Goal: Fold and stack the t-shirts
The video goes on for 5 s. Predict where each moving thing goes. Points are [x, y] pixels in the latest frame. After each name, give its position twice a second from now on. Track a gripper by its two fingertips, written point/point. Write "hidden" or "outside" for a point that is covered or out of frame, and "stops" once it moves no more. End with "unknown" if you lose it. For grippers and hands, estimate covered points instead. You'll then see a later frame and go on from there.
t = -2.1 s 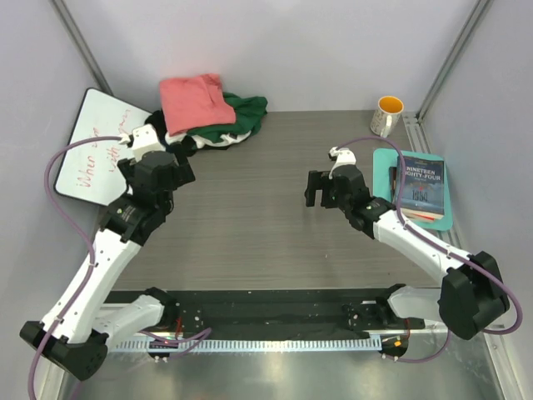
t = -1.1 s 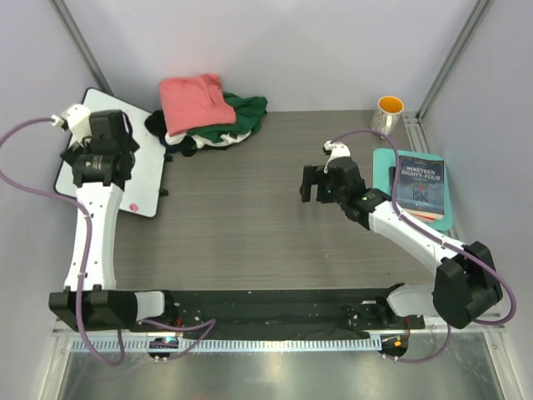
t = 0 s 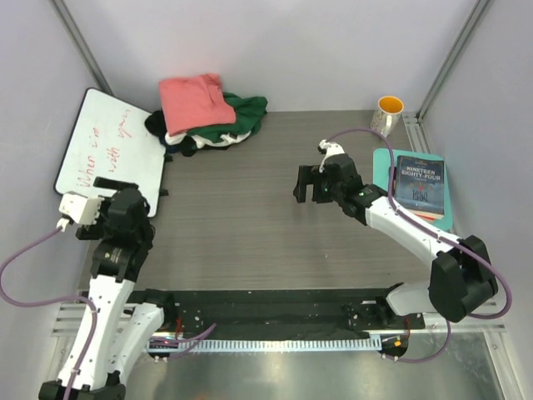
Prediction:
robot's left gripper: [99, 214]/[111, 181] [102, 208]/[115, 176] [94, 235]/[106, 204] [100, 230]/[114, 200] [106, 227]/[122, 197] [110, 225]/[127, 196] [107, 245]/[119, 216] [107, 238]/[116, 209] [108, 227]/[116, 198] [112, 215]/[120, 189] [116, 204]/[124, 179]
robot's right gripper: [295, 192]/[321, 190] [294, 193]/[320, 191] [297, 191]/[323, 191] [304, 188]/[330, 189] [305, 190]/[330, 191] [305, 192]/[331, 193] [302, 190]/[328, 191] [298, 189]/[323, 190] [293, 187]/[317, 188] [290, 188]/[314, 188] [287, 190]/[310, 189]

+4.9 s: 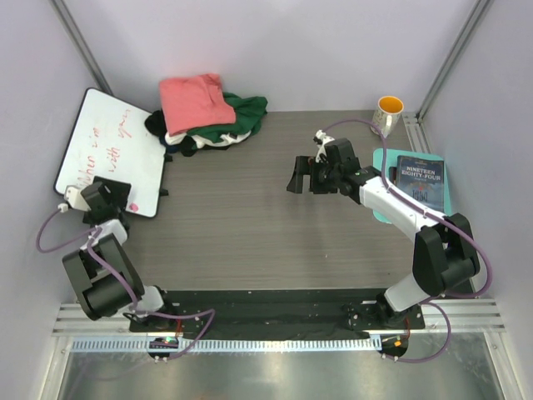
whiteboard with red writing: [113, 153] [117, 149] [121, 145] [121, 146] [117, 148] [117, 147] [117, 146] [117, 146] [117, 146] [119, 147] [123, 151]
robot's left gripper: [115, 210]/[122, 185] [123, 180]/[127, 171] [128, 181]/[132, 172] [130, 175]/[131, 173] [128, 174]/[129, 173] [128, 173]/[129, 172] [129, 171]/[130, 170] [129, 172]/[130, 171] [129, 171]/[130, 170] [134, 171]/[134, 171] [133, 185]/[137, 179]
robot's right gripper: [288, 189]/[312, 189] [284, 191]/[308, 191] [282, 193]/[305, 192] [279, 195]/[303, 193] [279, 195]/[302, 193] [282, 198]/[305, 197] [280, 201]/[304, 200] [279, 203]/[302, 201] [277, 207]/[300, 205] stops

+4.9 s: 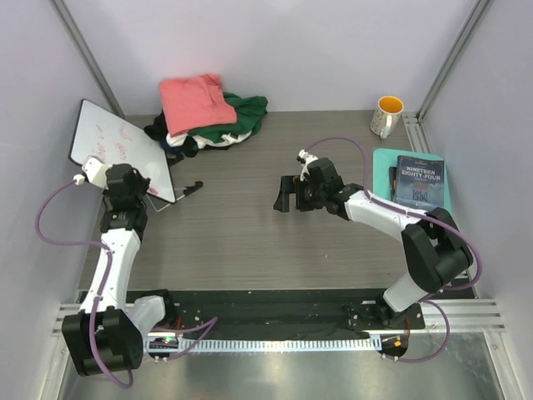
whiteboard with red writing: [121, 150] [129, 154] [136, 158] stops
robot's left gripper: [135, 179]/[137, 175] [138, 195]/[144, 185] [143, 202]/[152, 189] [138, 200]/[149, 185] [139, 204]/[148, 191] [142, 197]/[142, 197] [142, 200]/[142, 200] [139, 211]/[149, 198] [138, 215]/[148, 202] [141, 212]/[151, 198] [142, 209]/[152, 194]
robot's right gripper: [275, 207]/[297, 205] [275, 207]/[297, 205] [257, 196]/[279, 192] [245, 186]/[266, 182] [241, 188]/[262, 183] [230, 181]/[251, 177] [226, 180]/[246, 175] [225, 183]/[245, 178] [228, 188]/[248, 183] [230, 192]/[250, 186] [230, 192]/[250, 186]

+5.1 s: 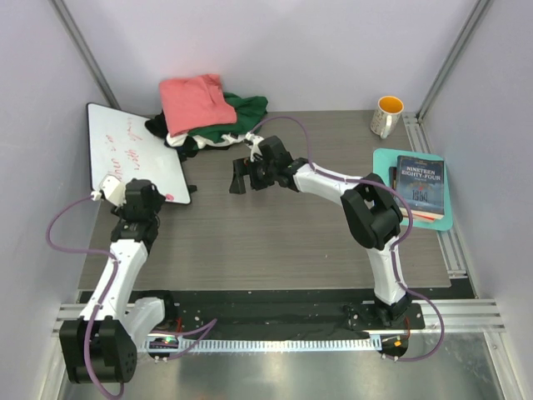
whiteboard with red writing: [134, 156] [134, 154] [136, 146] [132, 142] [129, 144] [132, 143] [133, 144] [132, 146] [130, 154] stops
robot's left gripper: [142, 209]/[153, 194] [143, 203]/[153, 189] [145, 202]/[154, 188] [154, 180]/[154, 180] [152, 184]/[153, 183] [158, 183]/[158, 182] [158, 186]/[158, 185] [158, 188]/[158, 187] [163, 195]/[170, 187] [167, 221]/[181, 209] [162, 212]/[178, 199]
robot's right gripper: [231, 191]/[251, 185] [234, 189]/[254, 184] [236, 188]/[255, 183] [235, 189]/[254, 183] [231, 185]/[249, 180] [228, 180]/[246, 176] [231, 170]/[249, 167] [240, 170]/[259, 168] [241, 172]/[260, 170] [243, 171]/[261, 169] [221, 176]/[239, 172]

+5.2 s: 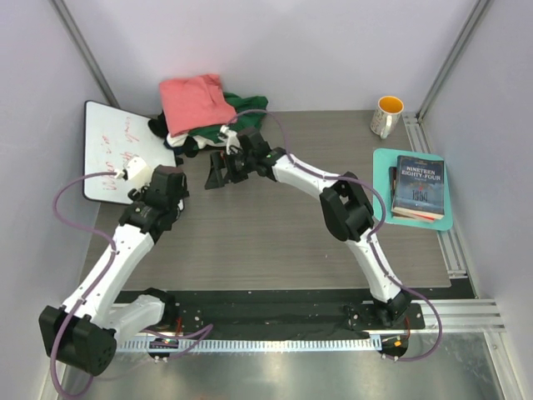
robot's left gripper: [157, 201]/[173, 187] [151, 204]/[168, 191] [139, 205]/[157, 190] [143, 214]/[163, 200] [136, 233]/[156, 217] [137, 237]/[157, 221] stops
robot's right gripper: [206, 188]/[223, 183] [206, 201]/[223, 194] [214, 193]/[234, 186] [213, 185]/[235, 178] [175, 205]/[196, 194] [183, 213]/[203, 202] [182, 194]/[202, 184] [182, 182]/[202, 177] [176, 185]/[194, 184] [178, 196]/[187, 195] [183, 201]/[188, 200]

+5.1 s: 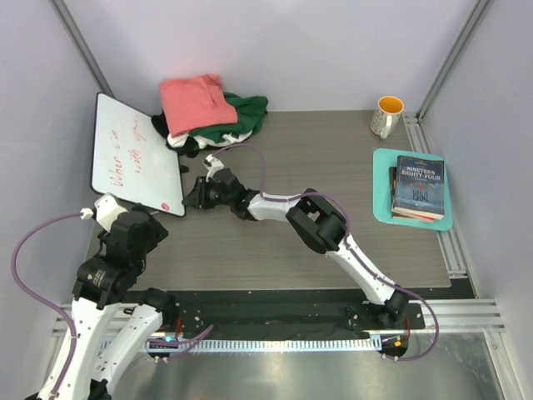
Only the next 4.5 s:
whiteboard with red writing: [136, 157] [144, 176] [145, 189] [137, 195] stops
robot's right gripper: [184, 204]/[190, 203] [194, 228]/[200, 227] [191, 249]/[197, 247] [176, 259]/[186, 256] [196, 263]/[212, 257] [211, 218]/[227, 210] [215, 229]/[228, 215] [206, 231]/[216, 214] [199, 221]/[210, 205] [192, 224]/[202, 208]

